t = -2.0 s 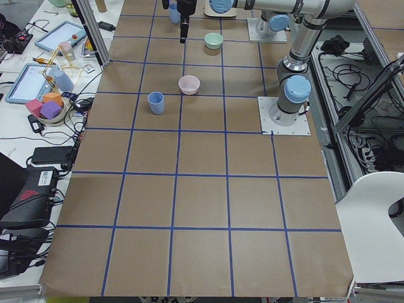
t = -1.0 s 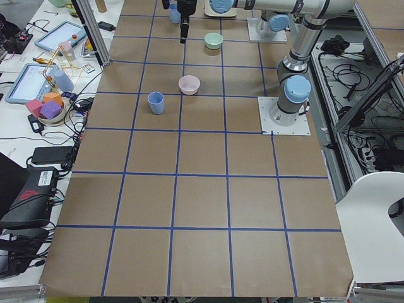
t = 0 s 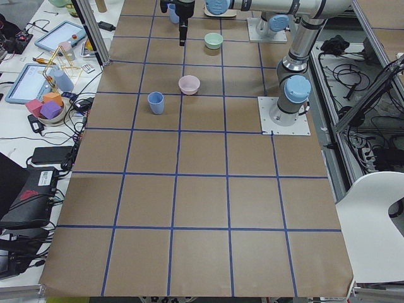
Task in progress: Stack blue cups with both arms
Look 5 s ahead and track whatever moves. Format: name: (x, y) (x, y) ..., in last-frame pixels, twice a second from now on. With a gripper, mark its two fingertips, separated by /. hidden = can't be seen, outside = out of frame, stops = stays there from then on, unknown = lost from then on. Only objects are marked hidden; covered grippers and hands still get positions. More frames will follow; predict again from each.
blue cup: (156, 103) (156, 103) (156, 103) (156, 103) (154, 102) (152, 99) (156, 77) (159, 62) (159, 58) stops
robot's left gripper: (182, 48)/(182, 36) (172, 69)/(172, 57) (156, 91)/(157, 79) (154, 99)/(156, 88) (154, 98)/(155, 93) (152, 92)/(152, 91) (153, 69)/(153, 68) (163, 51)/(163, 51) (160, 50)/(160, 49) (157, 49)/(157, 49) (155, 48)/(154, 40)
robot's right gripper: outside outside outside outside outside (172, 1)/outside (175, 6)/outside (176, 9)/(175, 2) (178, 11)/(177, 6) (181, 9)/(181, 9) (182, 4)/(182, 4)

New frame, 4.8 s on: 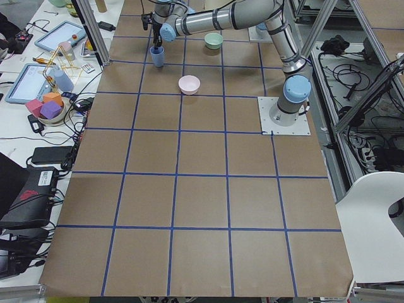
blue cup: hidden hidden hidden hidden (161, 27) (157, 32) (154, 38) (156, 44) (157, 48) stops
robot's left gripper: (156, 49)/(155, 45) (162, 46)/(158, 35) (184, 40)/(183, 30) (195, 46)/(195, 35) (187, 45)/(187, 33) (185, 42)/(185, 31) stops
robot's right gripper: (182, 7)/(182, 6) outside (179, 4)/(179, 3) (174, 16)/(175, 15) (167, 26)/(168, 26) (162, 34)/(163, 33) (162, 37)/(163, 37) (164, 39)/(165, 39) (163, 40)/(166, 39) (157, 33)/(169, 29) (164, 12)/(171, 6)

